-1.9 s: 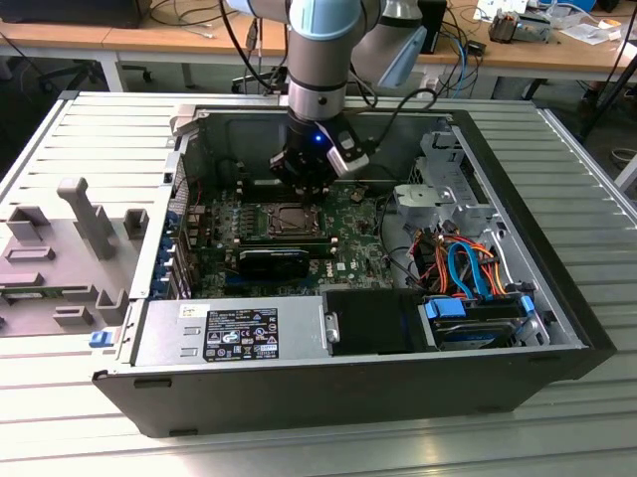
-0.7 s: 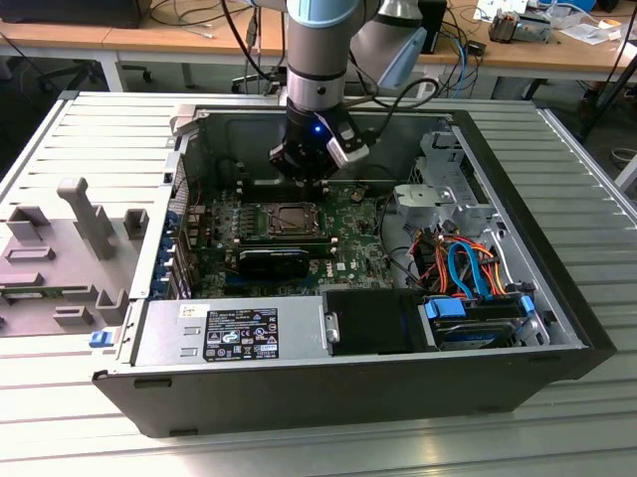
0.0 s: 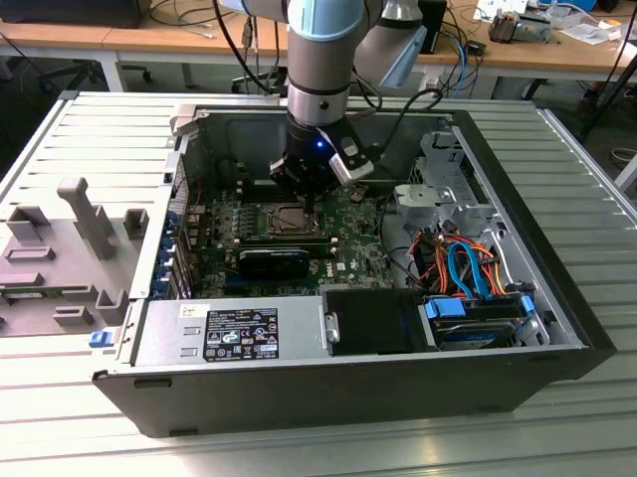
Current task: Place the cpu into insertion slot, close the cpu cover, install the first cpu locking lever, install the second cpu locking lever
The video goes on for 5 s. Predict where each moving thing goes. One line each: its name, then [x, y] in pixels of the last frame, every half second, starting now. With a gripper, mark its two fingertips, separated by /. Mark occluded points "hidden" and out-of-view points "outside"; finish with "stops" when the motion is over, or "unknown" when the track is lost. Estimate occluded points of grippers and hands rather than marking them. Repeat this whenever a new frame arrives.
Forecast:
gripper: [308, 209]/[308, 209] [309, 216]/[308, 216] [309, 211]/[309, 211] [309, 208]/[309, 208] [309, 208]/[309, 208] [309, 208]/[309, 208] [310, 212]/[309, 212] [313, 220]/[313, 220] [314, 226]/[314, 226] [314, 231]/[314, 231] [307, 235]/[307, 235]

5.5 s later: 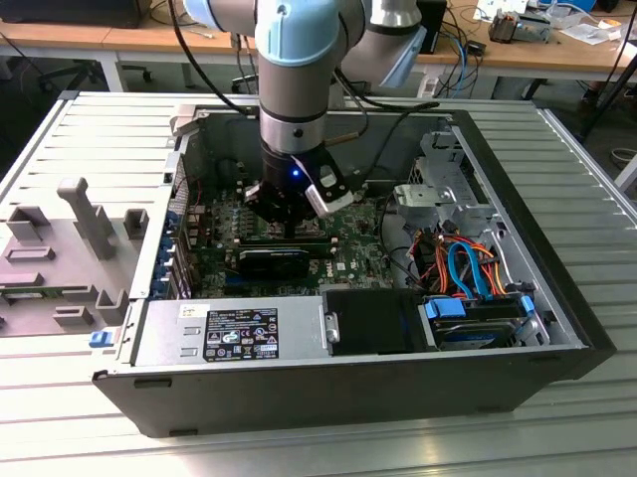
gripper: [290, 236]/[290, 236] [277, 237]/[277, 237] [272, 237]/[272, 237] [269, 237]/[268, 237] [265, 237]/[264, 237] [264, 237]/[264, 237] stops

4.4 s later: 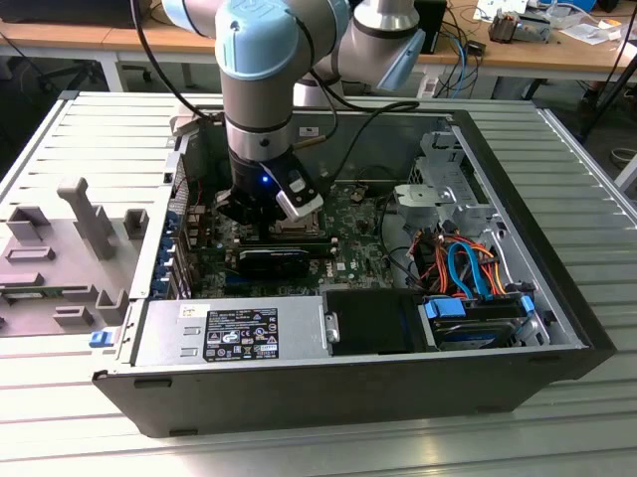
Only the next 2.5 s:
gripper: [264, 236]/[264, 236] [264, 234]/[264, 234] [268, 231]/[268, 231] [283, 231]/[282, 231] [291, 231]/[291, 231] [294, 226]/[293, 226]

